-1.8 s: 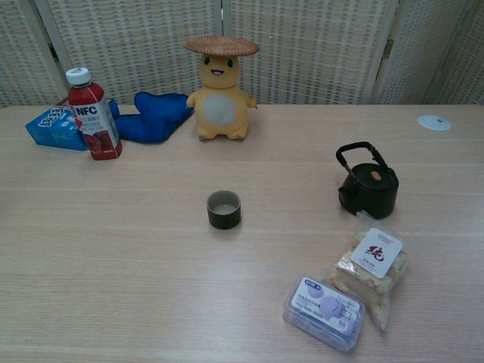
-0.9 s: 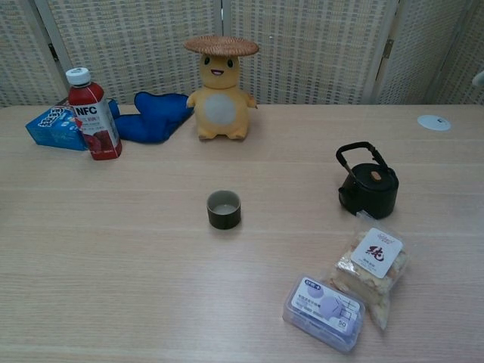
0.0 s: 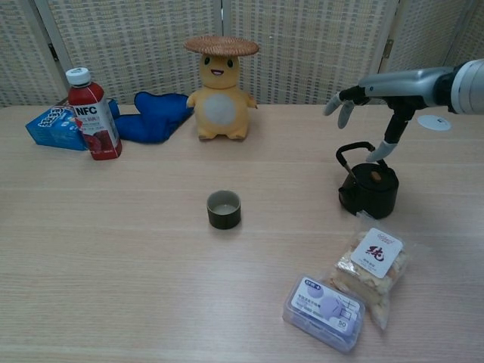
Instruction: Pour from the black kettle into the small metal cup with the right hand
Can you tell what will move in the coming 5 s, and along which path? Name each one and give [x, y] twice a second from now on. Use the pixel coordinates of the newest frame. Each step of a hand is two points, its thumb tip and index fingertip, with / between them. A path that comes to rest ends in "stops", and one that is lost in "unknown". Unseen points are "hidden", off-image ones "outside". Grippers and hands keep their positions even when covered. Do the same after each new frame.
right robot hand: [368, 160]/[341, 126] [345, 156]/[332, 140] [344, 161]/[340, 153] [349, 158]/[347, 153] [374, 169]/[366, 159] [400, 185]/[386, 166] [417, 205]/[404, 180] [407, 209]/[403, 181] [394, 208]/[406, 183] [386, 214]/[398, 188] [386, 226]/[397, 197]

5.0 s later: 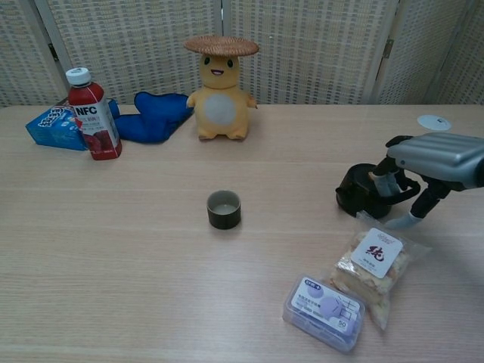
black kettle: [370, 191] [371, 193] [377, 196] [379, 197] [384, 198] [384, 184] [385, 177] [366, 171] [322, 167] [287, 161] [266, 158]
clear snack bag with white label: [371, 268] [374, 268] [378, 267] [379, 265] [380, 271] [379, 274] stops
right robot hand: [386, 225]/[396, 196] [392, 233]/[411, 210] [406, 240]/[422, 217] [416, 236]/[432, 209] [392, 207]/[414, 175] [367, 180]/[406, 152] [359, 159]/[405, 142] [337, 145]/[382, 133] [290, 141]/[329, 132] [252, 141]/[286, 131] [229, 146]/[260, 133]

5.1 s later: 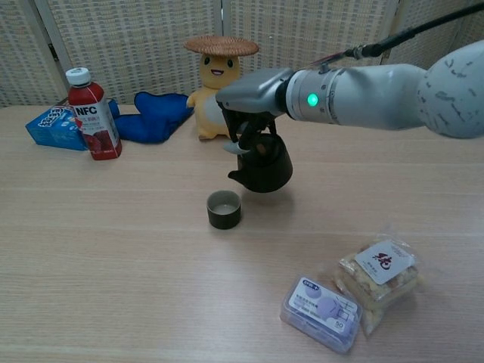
black kettle: [262, 157] [254, 156] [249, 156] [249, 156] [250, 154] [249, 152] [247, 152] [247, 154] [258, 154] [313, 149] [356, 150]
right robot hand: [225, 147]/[255, 133] [215, 153]/[242, 137] [208, 159]/[233, 142] [209, 163]/[231, 146] [210, 164]/[232, 147] [210, 164]/[231, 148] [208, 162]/[229, 145] [207, 157]/[232, 140] [219, 141]/[250, 126] [289, 139]/[321, 112] [340, 146]/[371, 114]

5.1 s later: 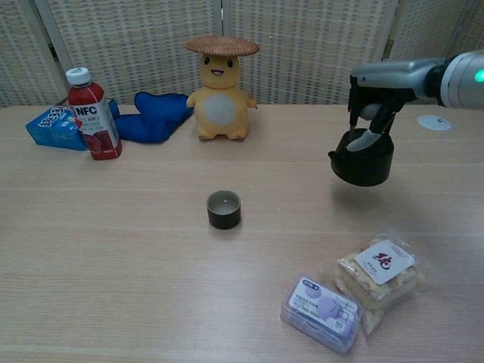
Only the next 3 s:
black kettle: [363, 150] [359, 166] [358, 175] stops
right robot hand: [349, 148]/[380, 116] [352, 166]/[379, 135] [353, 177]/[377, 146] [354, 179]/[372, 151] [355, 176]/[359, 156] [374, 148]/[354, 101] outside

